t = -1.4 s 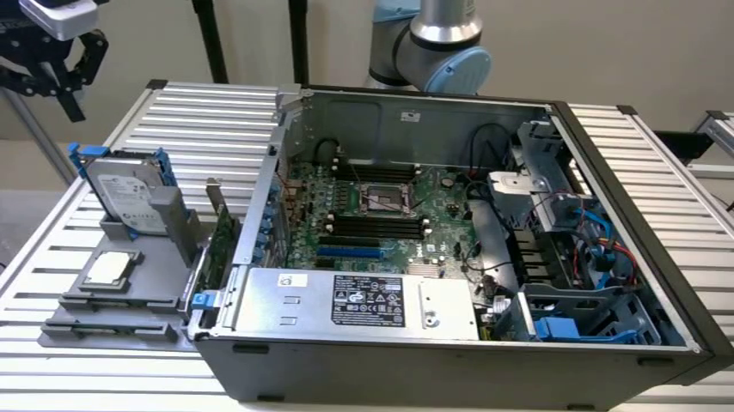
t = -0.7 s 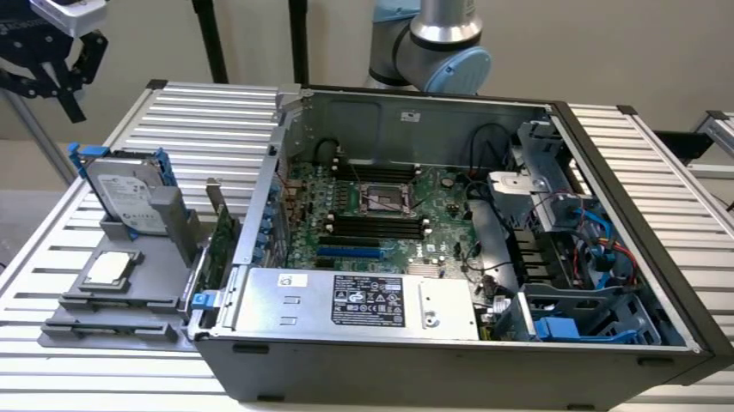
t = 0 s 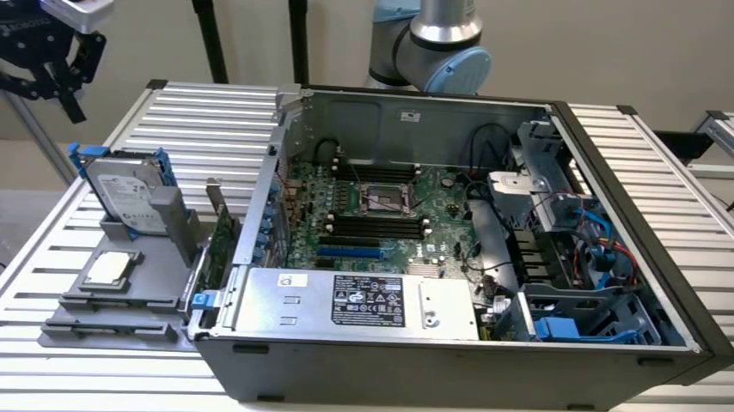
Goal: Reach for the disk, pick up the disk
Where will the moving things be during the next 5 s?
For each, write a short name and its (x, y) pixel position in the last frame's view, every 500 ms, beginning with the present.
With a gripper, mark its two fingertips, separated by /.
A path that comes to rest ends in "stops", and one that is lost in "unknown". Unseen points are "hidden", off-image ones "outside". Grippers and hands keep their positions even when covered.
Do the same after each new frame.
gripper: (78, 118)/(78, 118) (78, 119)/(77, 119) (77, 119)/(77, 119) (77, 120)/(77, 120) (77, 120)/(77, 120) (77, 121)/(76, 121) (77, 121)/(76, 121) (77, 123)/(77, 123) (76, 127)/(75, 127) (79, 131)/(79, 132) (86, 133)/(86, 134)

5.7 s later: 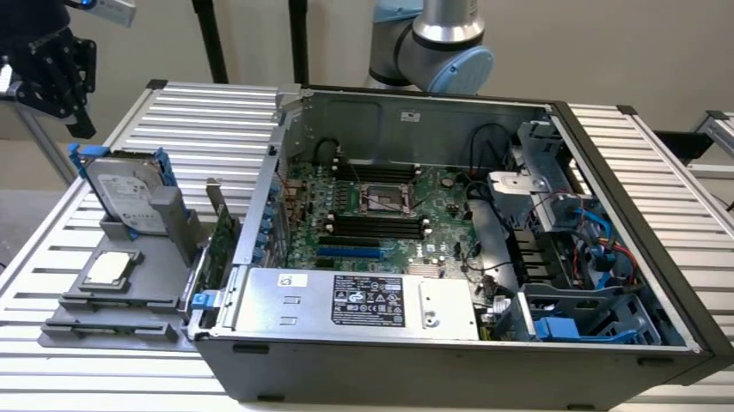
gripper: (86, 134)/(86, 135) (87, 133)/(85, 136) (92, 128)/(79, 141) (95, 122)/(74, 145) (95, 122)/(74, 145) (95, 122)/(74, 145) (95, 122)/(74, 145) (95, 127)/(79, 145) (96, 128)/(80, 146) (101, 130)/(81, 152) (104, 135)/(86, 157)

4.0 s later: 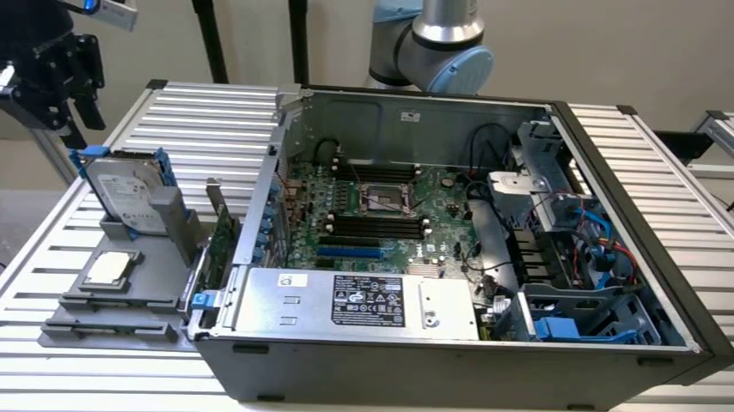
gripper: (96, 128)/(80, 146) (101, 130)/(81, 152) (104, 135)/(86, 157) (106, 139)/(88, 161) (107, 139)/(89, 161) (107, 141)/(90, 162) (110, 146)/(92, 167) (112, 151)/(95, 173) (115, 156)/(98, 178) stops

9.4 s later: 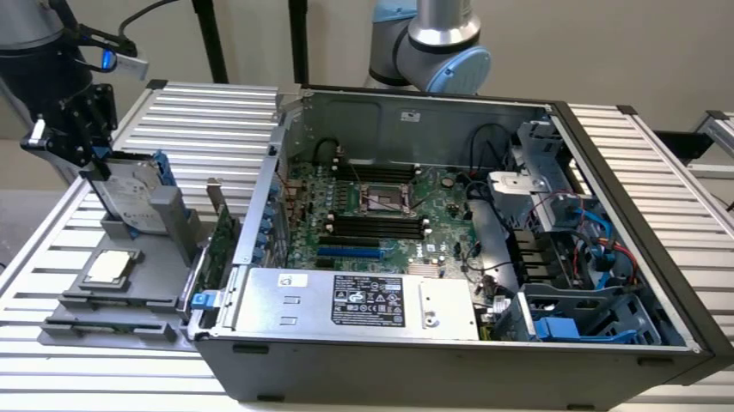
hard disk in blue caddy: (136, 195) (136, 195) (136, 195) (136, 195) (136, 195) (135, 190) (133, 183) (130, 173) (127, 159) (124, 145) (122, 130)
gripper: (111, 166)/(102, 178) (111, 167)/(102, 178) (111, 167)/(102, 178) (111, 167)/(102, 178) (111, 166)/(102, 177) (109, 162)/(101, 174) (107, 155)/(98, 167) (102, 142)/(92, 153) (97, 127)/(87, 138) (92, 111)/(82, 122) (91, 94)/(80, 105)

